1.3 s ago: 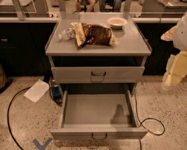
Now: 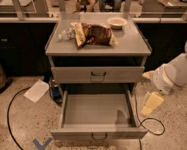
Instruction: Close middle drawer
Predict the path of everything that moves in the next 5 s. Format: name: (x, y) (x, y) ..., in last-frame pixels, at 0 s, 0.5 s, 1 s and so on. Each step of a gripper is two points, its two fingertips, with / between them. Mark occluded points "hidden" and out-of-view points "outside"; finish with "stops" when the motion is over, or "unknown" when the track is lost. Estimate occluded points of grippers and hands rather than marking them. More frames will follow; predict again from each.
robot gripper with yellow fingers: (143, 75)/(142, 116) (137, 82)/(136, 121) (132, 89)/(130, 125) (125, 101)/(125, 135) (119, 112)/(122, 144) (116, 120)/(120, 147) (112, 127)/(117, 149) (112, 129)/(116, 149) (111, 132)/(116, 149) (110, 134)/(115, 149) (110, 133)/(115, 149)

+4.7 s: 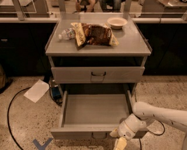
gray drawer with metal handle: (98, 112) (98, 112) (98, 106) (98, 104) (98, 99) (97, 95) (97, 93) (97, 93) (97, 91) (97, 90) (97, 89)
robot gripper with yellow fingers: (110, 134)/(115, 149) (111, 133)/(115, 149) (112, 126)/(116, 149) (110, 122)/(113, 145) (107, 115)/(110, 136) (107, 111)/(109, 130) (107, 109)/(108, 128) (107, 105)/(106, 126) (107, 101)/(104, 122) (107, 102)/(104, 122) (107, 100)/(104, 119)

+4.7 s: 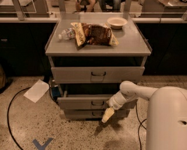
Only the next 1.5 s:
gray drawer with metal handle: (97, 90) (97, 88) (97, 86) (97, 85)
robot gripper with yellow fingers: (107, 102)/(104, 121) (107, 99)/(104, 118) (108, 96)/(105, 114) (109, 95)/(105, 112)

